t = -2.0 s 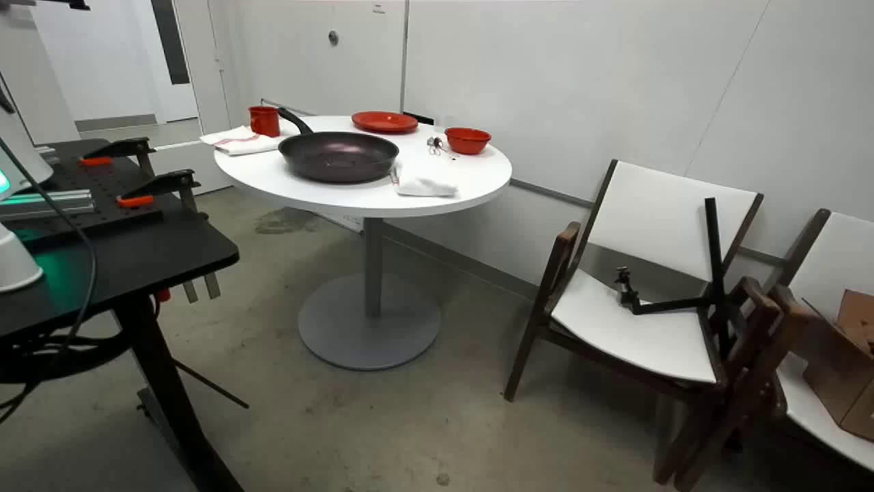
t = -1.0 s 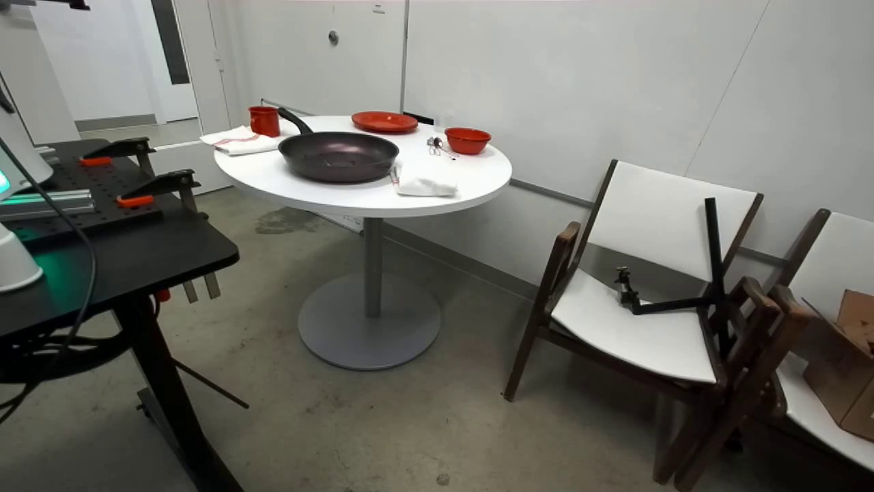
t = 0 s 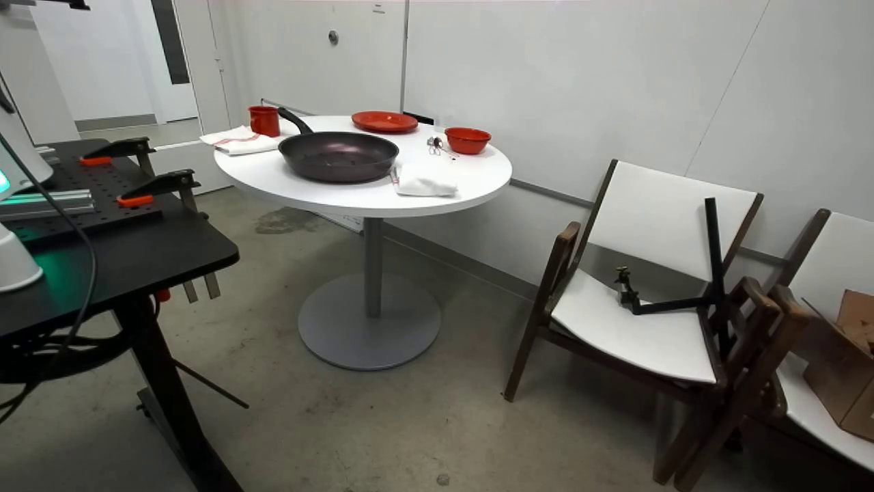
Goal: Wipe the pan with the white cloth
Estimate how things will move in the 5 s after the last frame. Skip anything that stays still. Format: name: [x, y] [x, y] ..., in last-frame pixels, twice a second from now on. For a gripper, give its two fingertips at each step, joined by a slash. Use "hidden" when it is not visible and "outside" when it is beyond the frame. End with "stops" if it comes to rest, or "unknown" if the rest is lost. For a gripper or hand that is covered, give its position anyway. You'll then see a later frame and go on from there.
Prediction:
gripper: outside outside/[243, 6] [262, 15]/[227, 24] [263, 48]/[224, 50] [262, 62]/[223, 61] [263, 64]/[225, 63] [267, 74]/[231, 74] [263, 87]/[229, 84] [279, 104]/[247, 100] [285, 121]/[254, 114] [280, 127]/[250, 118]

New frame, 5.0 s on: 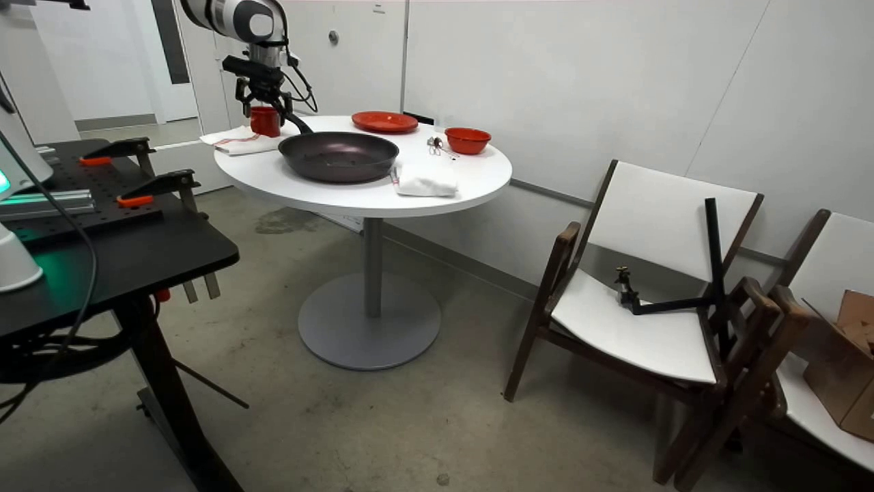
white cloth with red stripes: [243, 141] [243, 141] [243, 141] [242, 141] [240, 141] [239, 141] [239, 139] [248, 136] [265, 115] [289, 97] [309, 92]
gripper: [280, 127]/[250, 118] [290, 141]/[262, 131] [290, 148]/[263, 137] [288, 146]/[261, 135] [282, 149]/[255, 138] [275, 150]/[257, 142] [267, 145]/[262, 143] [276, 130]/[271, 128] [276, 97]/[272, 96] [294, 68]/[290, 67] [322, 64]/[319, 63]

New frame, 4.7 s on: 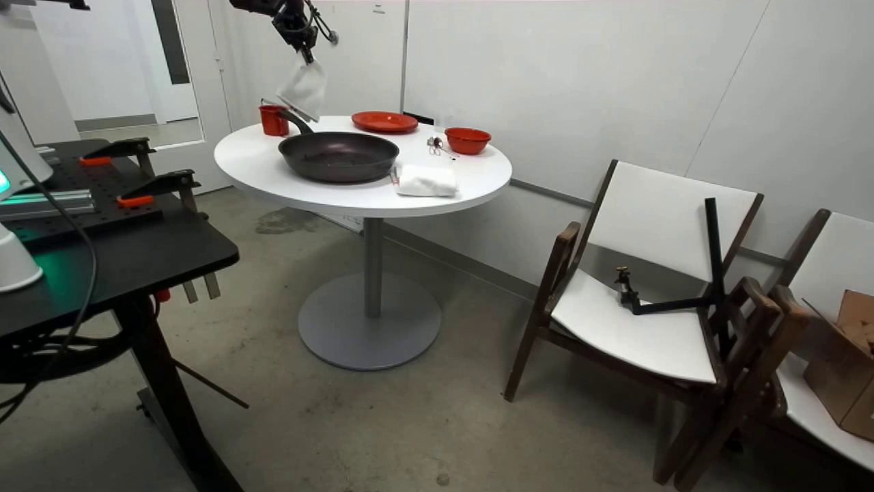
white cloth with red stripes: [303, 89] [313, 96] [324, 102] [328, 106] [333, 122] [332, 139] [331, 148] stops
gripper: [310, 64]/[305, 63] [325, 67]/[322, 65] [334, 82]/[331, 79] [337, 84]/[334, 81] [342, 99]/[339, 96] [343, 124]/[341, 121] [344, 143]/[342, 141] [353, 154]/[351, 153] stops

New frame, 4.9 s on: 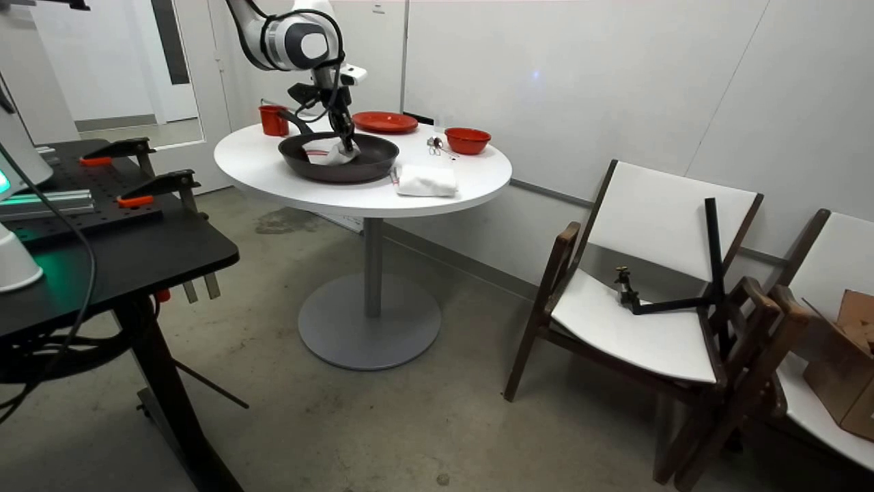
white cloth with red stripes: [330, 152] [350, 157] [369, 162] [357, 160] [340, 155] [342, 156] [347, 158] [352, 160] [345, 159] [337, 159] [332, 157]
gripper: [350, 152]/[348, 150] [370, 159]/[368, 157] [388, 169]/[387, 168] [373, 161]/[372, 160] [351, 153]/[349, 152] [356, 156]/[354, 155] [373, 167]/[372, 166] [361, 162]/[359, 161] [347, 157]/[345, 156] [347, 163]/[345, 162] [346, 164]/[343, 164]

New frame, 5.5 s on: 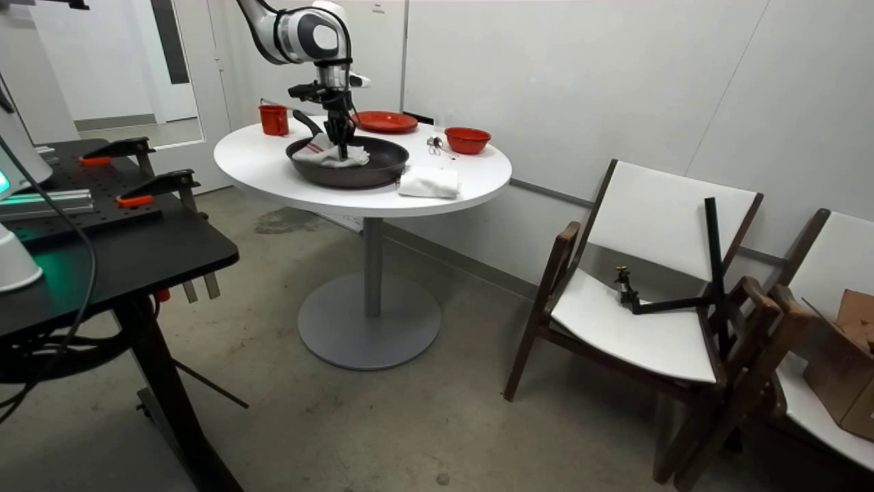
white cloth with red stripes: [330, 153] [340, 157] [345, 160] [344, 159] [343, 159] [347, 159] [354, 160] [362, 160] [376, 151] [390, 142] [399, 129]
gripper: [344, 160]/[341, 160] [349, 163]/[346, 163] [370, 173]/[368, 173] [379, 179]/[377, 178] [370, 170]/[367, 170] [354, 161]/[351, 161] [362, 165]/[359, 165] [381, 175]/[378, 175] [389, 158]/[386, 158] [404, 129]/[402, 128] [419, 103]/[417, 103]

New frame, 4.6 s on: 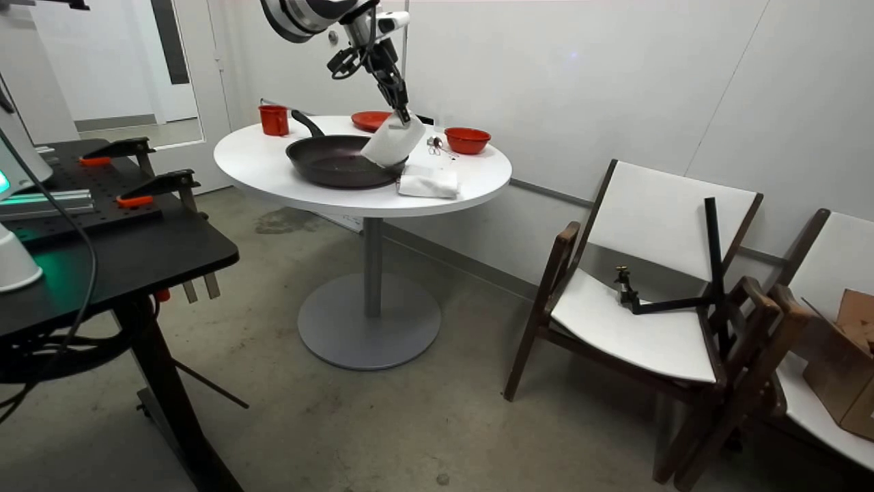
white cloth with red stripes: [393, 141] [400, 127] [406, 116] [405, 115] [405, 115] [408, 114] [412, 111] [415, 111] [419, 122] [423, 134] [425, 143]
gripper: [407, 124]/[405, 123] [420, 100]/[418, 99] [419, 92]/[417, 91] [418, 92]/[417, 91] [418, 92]/[416, 91] [424, 93]/[423, 92] [428, 90]/[427, 88] [430, 94]/[429, 92] [436, 106]/[435, 104] [442, 123]/[442, 120] [446, 128]/[446, 125]

